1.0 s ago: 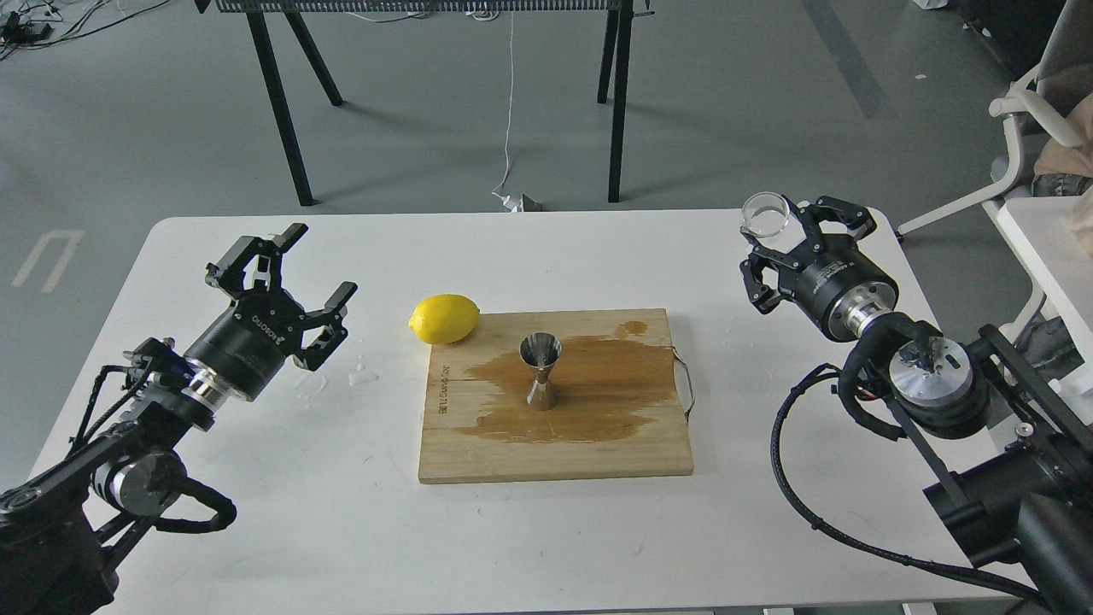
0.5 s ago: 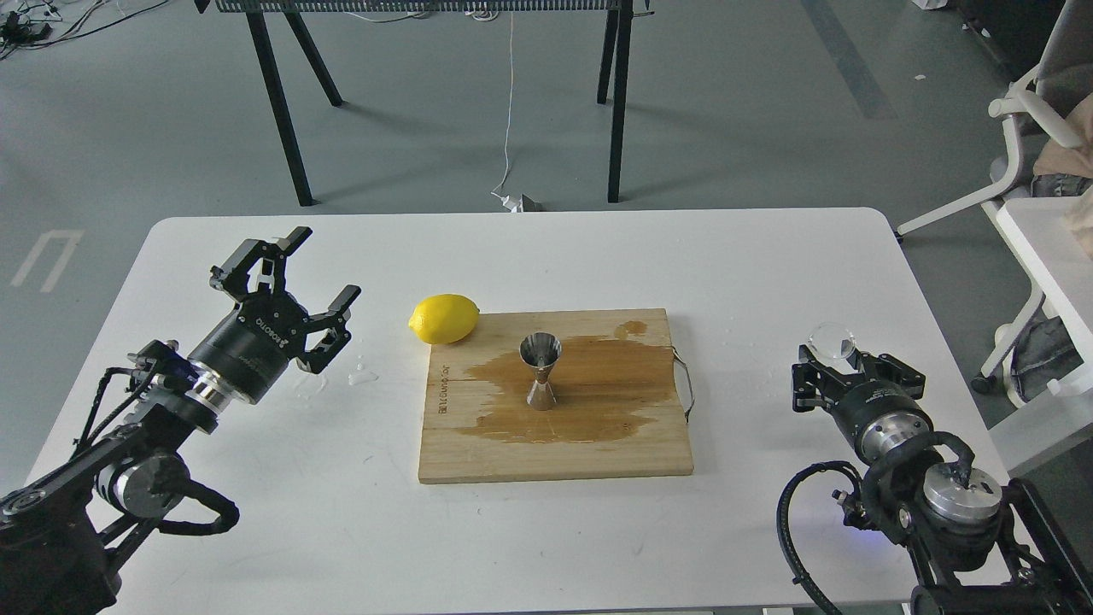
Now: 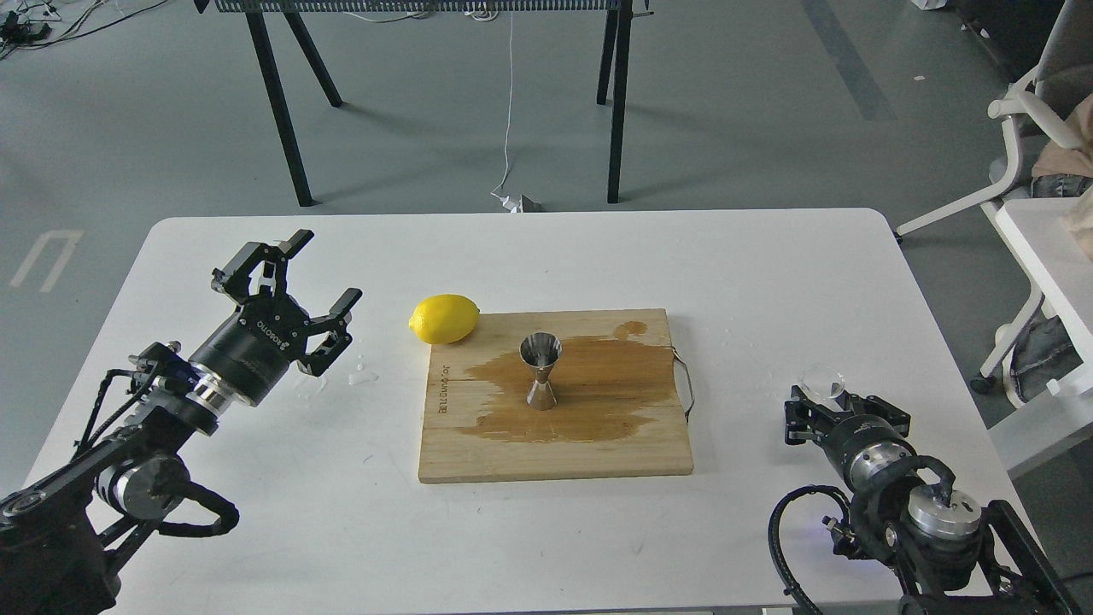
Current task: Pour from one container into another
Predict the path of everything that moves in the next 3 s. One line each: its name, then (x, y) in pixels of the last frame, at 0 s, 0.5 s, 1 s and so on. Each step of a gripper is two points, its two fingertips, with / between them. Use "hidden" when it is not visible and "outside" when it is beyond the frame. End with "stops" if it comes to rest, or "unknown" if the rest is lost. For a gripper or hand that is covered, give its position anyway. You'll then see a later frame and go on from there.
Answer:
robot's right gripper: (835, 394)/(801, 395) (835, 398)/(797, 400) (844, 390)/(788, 393) (852, 386)/(786, 389) (853, 363)/(781, 371) (830, 246)/(753, 292) (865, 202)/(789, 245)

